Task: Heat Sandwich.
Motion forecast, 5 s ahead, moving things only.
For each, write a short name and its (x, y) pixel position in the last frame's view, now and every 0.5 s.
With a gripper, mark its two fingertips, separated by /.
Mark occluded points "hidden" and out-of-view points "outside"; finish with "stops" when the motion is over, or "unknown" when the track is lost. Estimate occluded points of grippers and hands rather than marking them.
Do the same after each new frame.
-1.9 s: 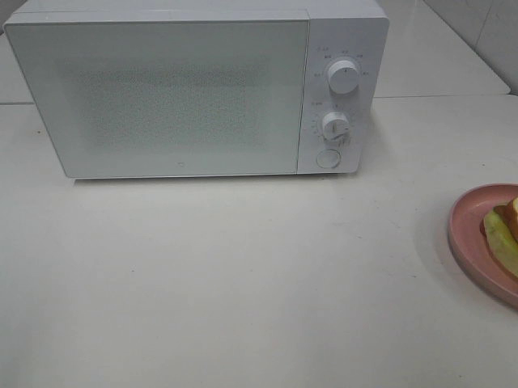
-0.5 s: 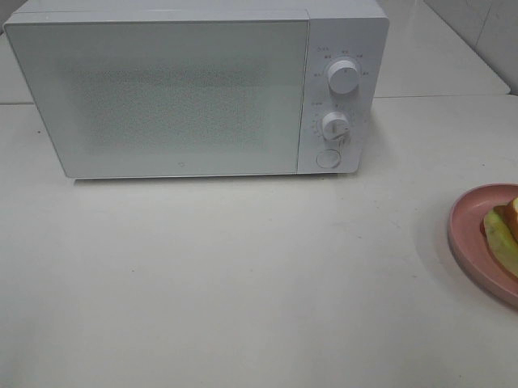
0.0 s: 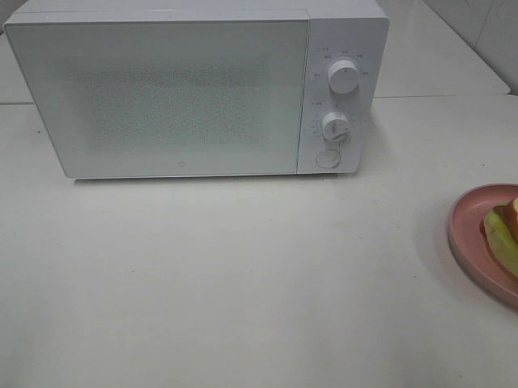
black robot gripper: outside outside (495, 125)/(516, 117) (464, 117)/(495, 107) (418, 135)/(453, 132) (374, 158)/(402, 160) (343, 189)/(366, 193) (351, 174)/(373, 177) (360, 184)/(370, 196) (364, 195)/(365, 202) (356, 190)/(358, 194)

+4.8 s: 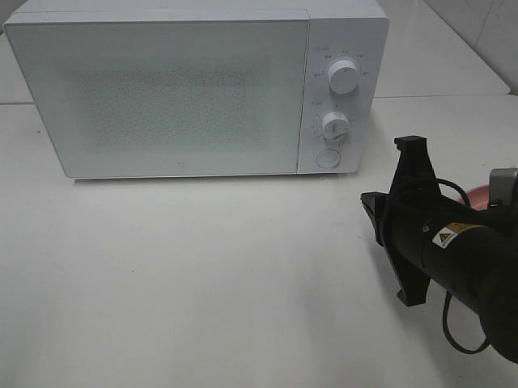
white microwave door: (172, 99) (172, 99) (172, 99) (172, 99) (172, 99) (172, 99) (162, 121) (127, 159) (91, 190) stops
black robot gripper: (363, 196)/(364, 200) (347, 180)/(348, 185) (331, 165)/(332, 170) (323, 156)/(324, 161) (324, 156)/(325, 160) (326, 155)/(327, 160) (322, 155)/(323, 160) (323, 155)/(323, 160) (323, 155)/(324, 160) (327, 157)/(328, 162) (326, 175)/(326, 180)

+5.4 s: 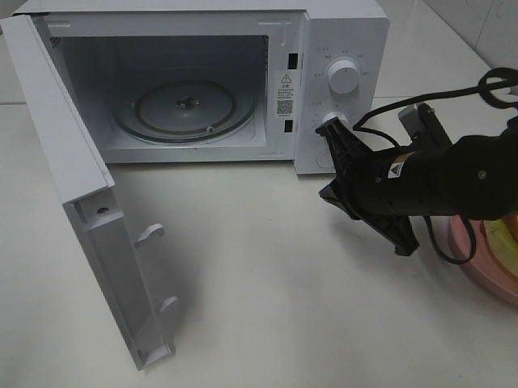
black robot gripper: (324, 190)/(321, 195) (356, 212)/(361, 235) (376, 246)/(413, 225) (387, 248)/(447, 221) (406, 250)/(480, 222) (424, 254)/(498, 233) (427, 267)/(497, 249) (430, 279)/(485, 263) (459, 272)/(477, 261) (474, 269)/(486, 258) (484, 270)/(495, 258)

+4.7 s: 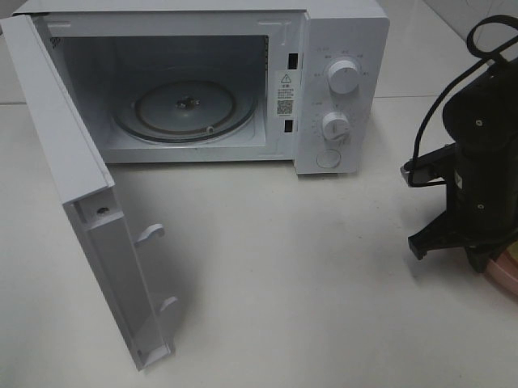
pink plate with sandwich: (516, 244) (516, 240) (516, 238) hidden (516, 242) (512, 242) (472, 232) (434, 209) (388, 196) (342, 187) (301, 180)
black robot gripper: (478, 270)/(490, 259) (488, 270)/(499, 258) (501, 271)/(509, 258) (514, 274)/(516, 262) (498, 286)/(508, 274) (476, 291)/(487, 280) (447, 275)/(456, 266) (420, 251)/(425, 241) (394, 237)/(397, 225) (363, 225)/(366, 212) (335, 216)/(338, 202)

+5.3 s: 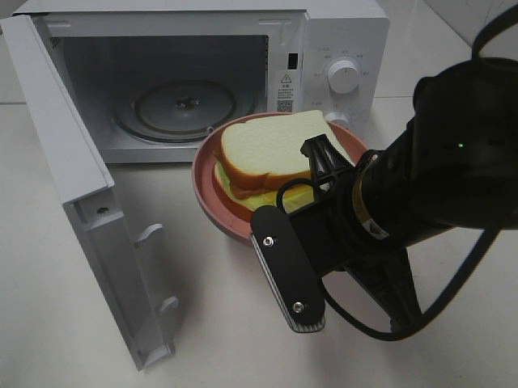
pink plate with sandwich: (282, 178) (266, 183) (256, 183) (231, 169) (200, 158) (182, 145) (169, 126) (168, 110) (173, 96) (179, 91) (182, 101)
black robot gripper: (321, 212)/(325, 198) (315, 211)/(319, 198) (309, 208)/(314, 194) (283, 192)/(287, 179) (248, 179)/(253, 167) (224, 165)/(228, 153) (206, 148)/(209, 136) (199, 133)/(202, 122) (197, 121)/(200, 110) (199, 115)/(202, 105) (204, 127)/(204, 110)

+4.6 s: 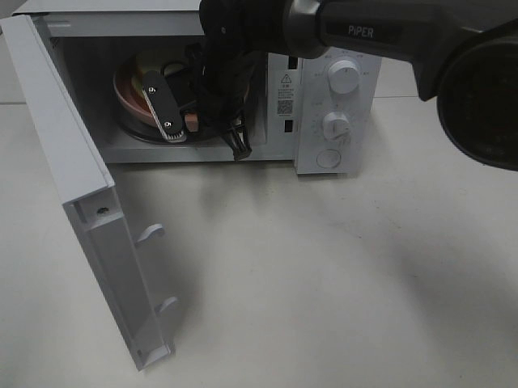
pink plate with sandwich: (180, 91) (182, 103) (183, 108) stops
black robot gripper: (200, 115)/(202, 105) (205, 130)/(205, 111) (208, 139)/(206, 108) (218, 146)/(216, 103) (241, 163)/(241, 113) (271, 184)/(280, 142) (302, 206)/(325, 177) (333, 227)/(371, 212) outside outside outside

